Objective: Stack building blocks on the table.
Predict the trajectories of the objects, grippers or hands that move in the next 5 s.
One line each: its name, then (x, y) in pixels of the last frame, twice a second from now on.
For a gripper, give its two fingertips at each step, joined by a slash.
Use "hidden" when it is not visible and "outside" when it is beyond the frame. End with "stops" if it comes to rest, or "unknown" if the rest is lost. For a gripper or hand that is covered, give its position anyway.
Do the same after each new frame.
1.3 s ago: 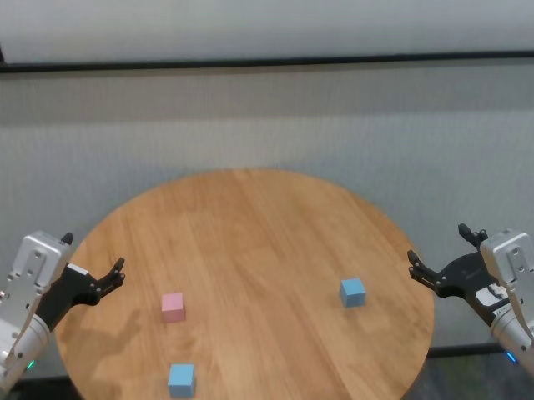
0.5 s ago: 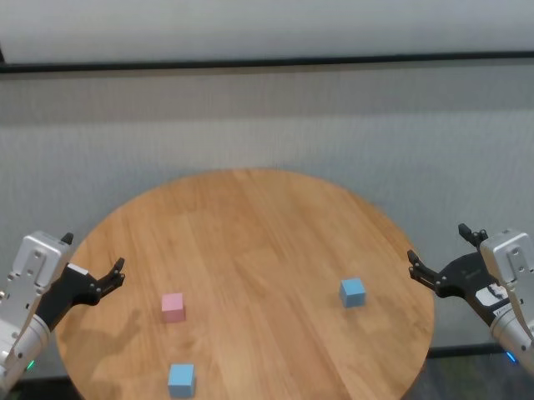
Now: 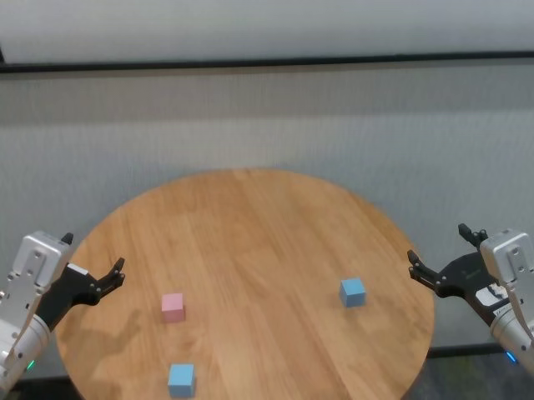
robot's left gripper: (68, 230)/(116, 254) (68, 230)/(116, 254) (68, 229)/(116, 254) (76, 222)/(122, 250) (84, 223)/(127, 258) (100, 241)/(136, 284) (134, 268)/(161, 315) (163, 290)/(184, 336) (176, 305)/(194, 351) (183, 318)/(198, 366) (191, 331)/(204, 381)

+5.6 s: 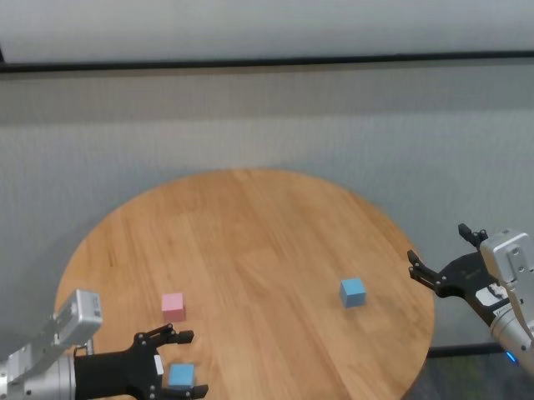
light blue cube: (182, 380) (182, 380) (182, 380) (182, 380) (182, 380) (182, 380) (182, 382) (182, 383) (180, 381) (184, 325) (207, 293)
robot's left gripper: (196, 333)/(209, 383) (195, 339)/(208, 388) (194, 342)/(207, 391) (195, 345)/(207, 393) (194, 347)/(207, 393) (194, 347)/(207, 394) (195, 356)/(206, 398) (196, 364)/(204, 394) (193, 355)/(199, 374) (197, 311)/(205, 329) (216, 268)/(225, 283)

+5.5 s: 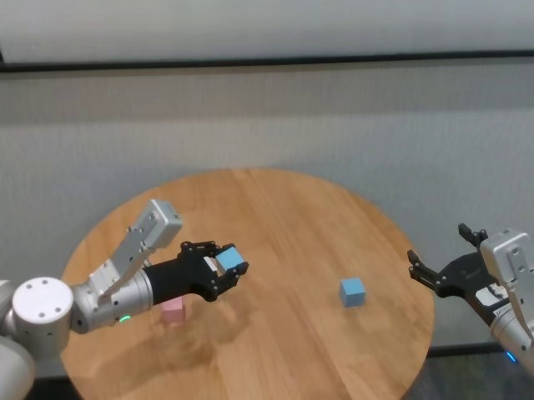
light blue cube: (229, 262) (240, 261) (250, 260) (259, 269) (264, 281) (262, 289) (256, 288) (259, 284) stops
robot's left gripper: (236, 246)/(246, 261) (252, 243)/(263, 257) (259, 243)/(271, 256) (264, 251)/(275, 264) (268, 265)/(279, 278) (266, 272)/(277, 285) (261, 272)/(273, 285) (258, 259)/(274, 276) (239, 223)/(265, 248) (198, 193)/(232, 222) (156, 192)/(192, 222)

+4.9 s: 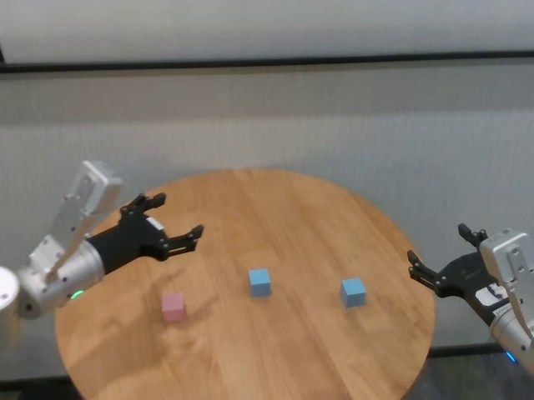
robot's left gripper: (164, 191)/(200, 221) (136, 194)/(173, 225) stops
robot's right gripper: (411, 253)/(457, 230) (410, 253)/(457, 230) (394, 257)/(439, 234) (370, 259)/(414, 241) (357, 265)/(401, 251) (347, 278)/(391, 264) (343, 289)/(387, 274) (340, 295)/(383, 280) (336, 296)/(379, 282) (334, 295)/(377, 282) (331, 296)/(373, 283)

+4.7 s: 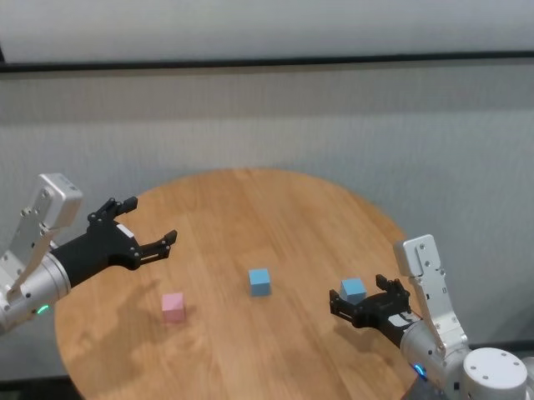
robot's right gripper: (332, 295)/(375, 282) (330, 297)/(373, 283) (329, 297)/(371, 283) (328, 296)/(369, 282) (328, 297)/(370, 282) (329, 296)/(370, 281) (327, 296)/(368, 280) (328, 295)/(369, 280) (332, 292)/(363, 281) (339, 289)/(358, 283) (336, 278)/(352, 272)

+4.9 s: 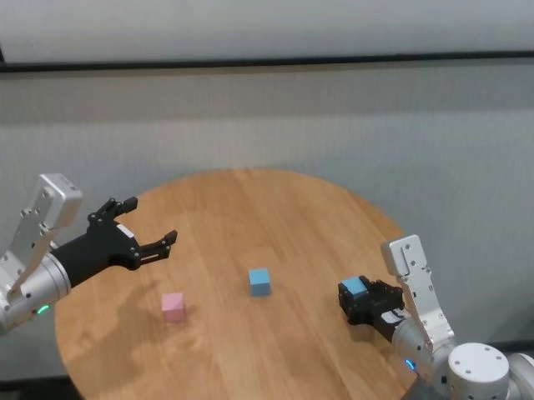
light blue cube: (354, 291) (330, 257) (300, 250) (277, 253) (267, 258) (262, 262) (260, 262) stops
robot's right gripper: (339, 282)/(354, 277) (319, 258)/(334, 251) (290, 248)/(303, 240) (264, 252)/(278, 245) (255, 259)/(268, 251) (249, 263)/(262, 254) (247, 264)/(260, 255) (247, 265)/(260, 256) stops

